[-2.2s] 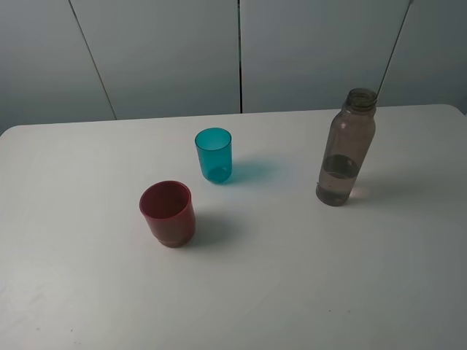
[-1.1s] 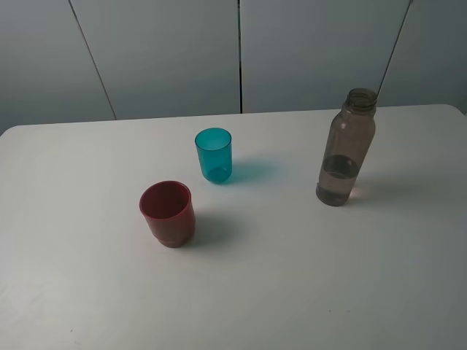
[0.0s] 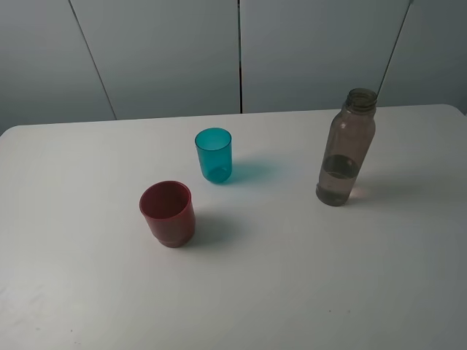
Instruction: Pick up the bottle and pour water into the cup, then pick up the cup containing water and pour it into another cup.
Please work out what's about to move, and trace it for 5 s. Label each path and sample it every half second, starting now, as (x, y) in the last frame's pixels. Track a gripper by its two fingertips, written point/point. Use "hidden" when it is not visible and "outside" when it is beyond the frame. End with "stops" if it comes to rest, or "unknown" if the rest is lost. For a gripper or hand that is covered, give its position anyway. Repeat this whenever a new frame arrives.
smoky transparent bottle: (346, 148) (346, 148) (346, 148) (346, 148) (346, 148) (346, 148) (346, 147) (348, 145) (350, 144) (348, 136) (345, 117)
black robot gripper: outside outside (360, 112)/(430, 94) (342, 143)/(404, 131) (335, 155)/(393, 147) (327, 151)/(383, 144) (319, 148)/(372, 142) (318, 148)/(364, 143) (322, 147)/(359, 142) (320, 140)/(358, 134) (317, 126)/(355, 117)

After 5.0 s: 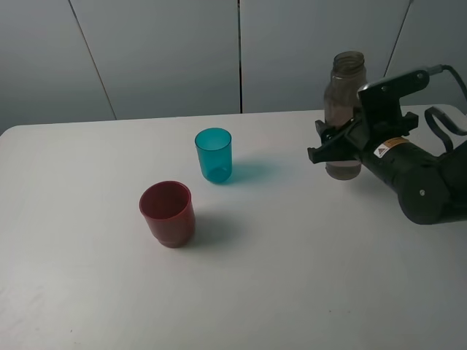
smoky transparent bottle: (345, 117) (316, 97) (294, 91) (277, 104) (273, 111) (273, 111) (275, 102) (278, 94) (280, 92) (280, 90) (277, 88)
black robot gripper: (317, 126)/(355, 117) (294, 113)/(326, 95) (279, 109)/(303, 81) (268, 123)/(282, 89) (267, 132)/(273, 95) (271, 132)/(269, 96) (274, 125)/(268, 88) (278, 117)/(270, 81) (280, 116)/(271, 79) (281, 114)/(271, 77) (280, 111)/(267, 76)

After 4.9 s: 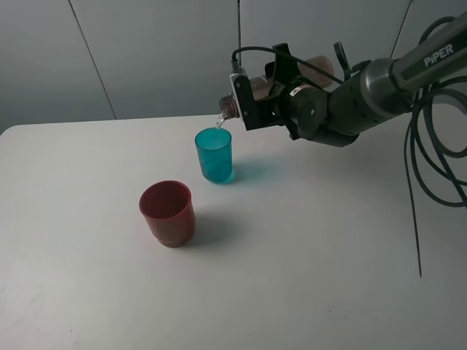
smoky transparent bottle: (277, 88) (275, 87) (273, 86) (271, 86) (269, 87) (268, 90) (267, 92) (266, 87) (263, 71) (283, 80) (332, 92)
black robot gripper: (280, 112)/(268, 76) (279, 110)/(266, 75) (278, 108)/(263, 75) (278, 108)/(262, 74) (277, 108)/(260, 75) (275, 111)/(257, 78) (274, 113)/(255, 80) (271, 108)/(256, 74) (263, 96)/(260, 55) (266, 100)/(296, 74) (303, 104)/(347, 95)

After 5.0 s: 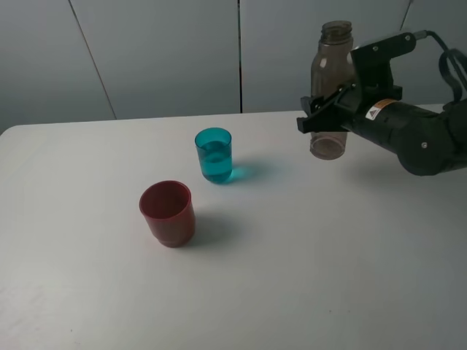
smoky transparent bottle: (332, 92) (331, 107) (328, 114) (327, 121) (330, 127) stops
black robot gripper: (303, 104)/(347, 95) (304, 117)/(345, 109) (302, 121)/(341, 114) (301, 126)/(341, 119) (298, 120)/(347, 112) (302, 87)/(357, 79) (308, 55)/(371, 38) (291, 80)/(360, 57) (256, 127)/(314, 100) (234, 143)/(282, 115) (208, 149)/(250, 122)

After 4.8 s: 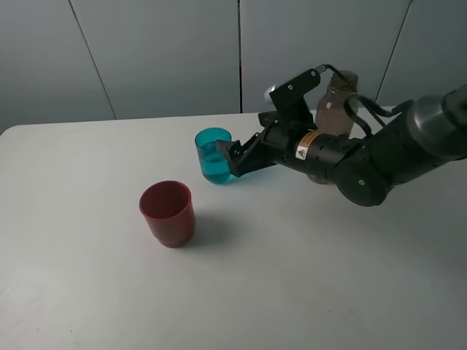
teal transparent cup: (215, 155) (215, 155) (215, 155) (215, 155) (215, 155) (215, 155) (215, 155) (215, 154) (215, 153) (214, 154) (213, 145)
black robot gripper: (217, 145)/(260, 117) (199, 155)/(240, 129) (198, 164)/(236, 137) (202, 162)/(237, 134) (201, 168)/(234, 139) (194, 168)/(226, 139) (192, 166)/(223, 137) (192, 161)/(219, 138) (192, 159)/(216, 139) (192, 160)/(215, 139) (190, 152)/(215, 131)

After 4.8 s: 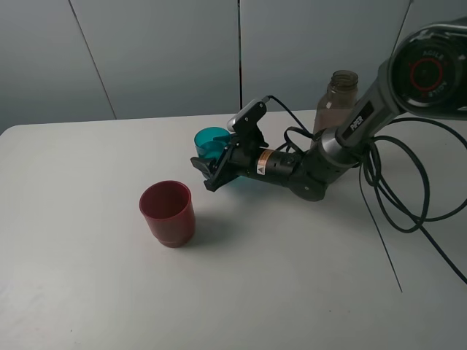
teal transparent cup: (214, 154) (212, 136) (216, 120) (221, 110) (220, 112) (215, 124) (216, 134) (216, 132) (209, 140) (199, 150) (194, 148)
black robot gripper: (191, 160)/(215, 139) (189, 143)/(215, 122) (193, 130)/(220, 105) (196, 121)/(225, 95) (195, 127)/(224, 99) (193, 145)/(219, 112) (195, 157)/(217, 121) (197, 155)/(217, 119) (192, 164)/(209, 126) (186, 176)/(199, 134) (182, 173)/(193, 131)

